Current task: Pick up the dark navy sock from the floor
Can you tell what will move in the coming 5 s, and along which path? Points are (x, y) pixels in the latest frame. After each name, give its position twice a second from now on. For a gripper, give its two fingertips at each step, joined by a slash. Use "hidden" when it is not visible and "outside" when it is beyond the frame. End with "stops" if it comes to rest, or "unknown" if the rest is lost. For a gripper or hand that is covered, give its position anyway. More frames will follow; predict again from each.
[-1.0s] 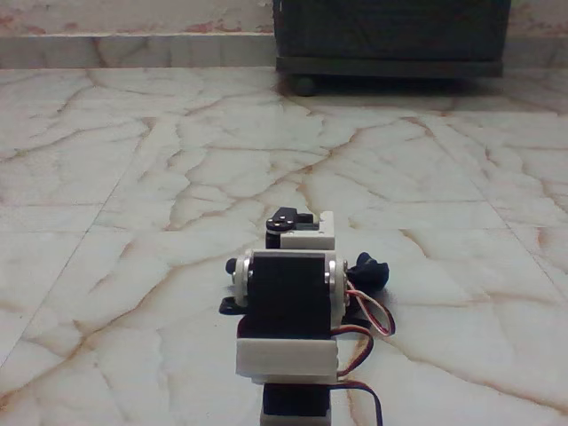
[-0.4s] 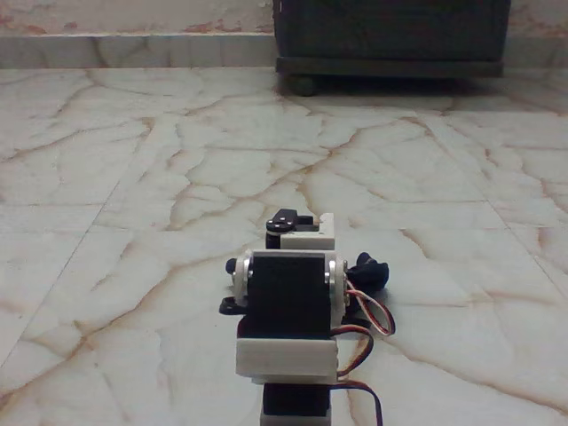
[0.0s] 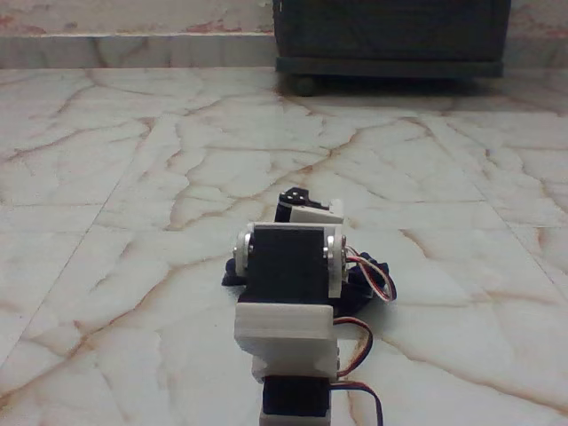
dark navy sock: (315, 284) (315, 284) (315, 284) (315, 284) (312, 278) (309, 271) (316, 251) (332, 224) (313, 233) (298, 219) (299, 235)
gripper: (321, 217)/(321, 217) (333, 229)/(333, 229) (335, 261)/(334, 255) (332, 310)/(333, 306) (327, 349)/(327, 344) (331, 312)/(331, 312) (345, 262)/(345, 262) (344, 214)/(344, 213) (323, 223)/(323, 223) (313, 203)/(312, 203) (314, 223)/(314, 222)

